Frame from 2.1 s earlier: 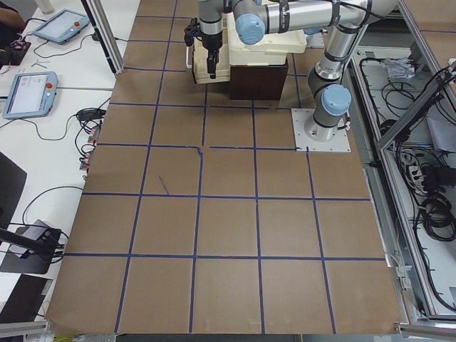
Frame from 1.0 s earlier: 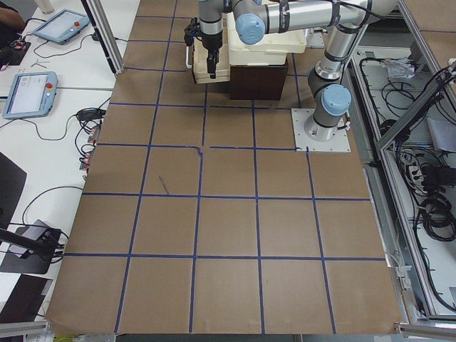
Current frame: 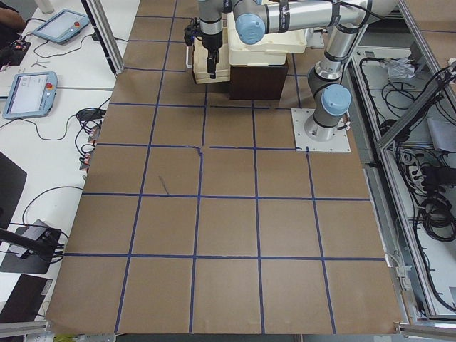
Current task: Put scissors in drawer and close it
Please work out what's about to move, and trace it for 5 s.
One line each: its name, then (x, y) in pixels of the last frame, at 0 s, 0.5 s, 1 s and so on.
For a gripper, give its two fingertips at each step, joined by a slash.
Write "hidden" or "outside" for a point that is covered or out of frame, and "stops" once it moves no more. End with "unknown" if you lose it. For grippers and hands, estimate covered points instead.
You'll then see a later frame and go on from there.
robot's left gripper: (213, 78)/(216, 63) (213, 78)/(216, 63) (213, 78)/(216, 63) (213, 78)/(216, 63) (213, 78)/(216, 63) (213, 78)/(216, 63) (214, 78)/(216, 63) (212, 80)/(215, 65) (211, 79)/(213, 64) (210, 77)/(210, 62) (212, 67)/(210, 51)
robot's right gripper: outside (214, 1)/(202, 0) (213, 2)/(203, 2) (210, 2)/(205, 1) outside (198, 0)/outside (197, 19)/(192, 18) (203, 34)/(197, 33) (206, 45)/(200, 45) (208, 51)/(203, 51) (210, 54)/(204, 53)

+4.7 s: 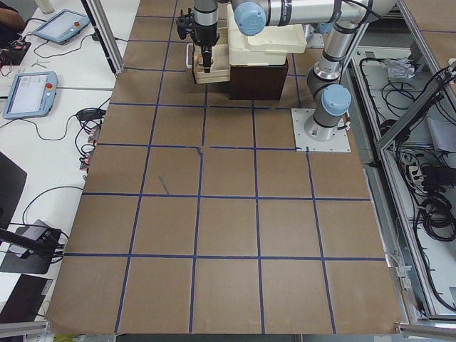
robot's left gripper: (208, 72)/(207, 57) (215, 68)/(214, 52) (212, 69)/(211, 53) (213, 70)/(212, 54) (216, 69)/(216, 53) (221, 70)/(220, 54) (222, 70)/(221, 54) (224, 70)/(223, 54) (221, 71)/(220, 55) (202, 69)/(202, 52) (185, 77)/(185, 59)
robot's right gripper: (208, 52)/(203, 52) (210, 54)/(205, 54) (211, 55)/(205, 55) (211, 55)/(206, 55) (212, 56)/(207, 55) (214, 57)/(209, 57) (215, 57)/(209, 57) (218, 55)/(204, 54) (214, 40)/(197, 37) (212, 4)/outside outside

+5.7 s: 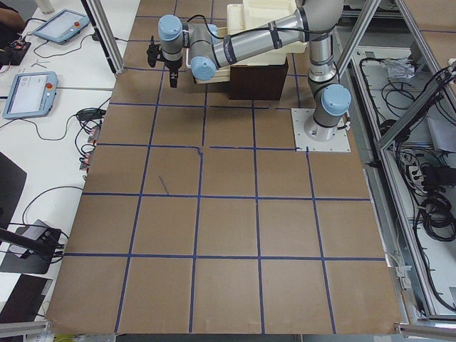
wooden drawer with white handle: (212, 56) (212, 56) (213, 56) (214, 56) (218, 55) (223, 55) (227, 55) (232, 54) (236, 54) (240, 54) (244, 54)
robot's left gripper: (175, 86)/(176, 69) (180, 87)/(181, 70) (186, 87)/(187, 70) (194, 86)/(194, 69) (202, 86)/(200, 69) (207, 86)/(205, 70) (212, 83)/(209, 67) (216, 82)/(213, 66) (220, 82)/(217, 66) (226, 81)/(222, 65) (231, 79)/(227, 64)

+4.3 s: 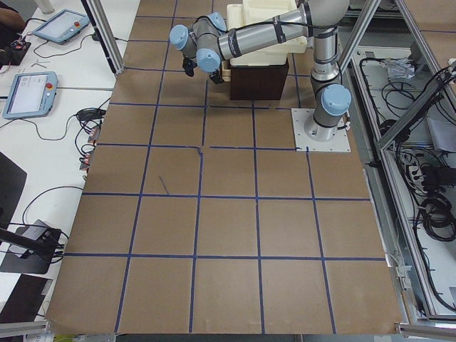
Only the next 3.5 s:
robot's left gripper: (223, 82)/(219, 66) (229, 80)/(225, 65) (233, 79)/(228, 64) (224, 79)/(220, 63) (195, 77)/(194, 61) (189, 68)/(190, 53) (197, 60)/(198, 45) (209, 64)/(209, 51)

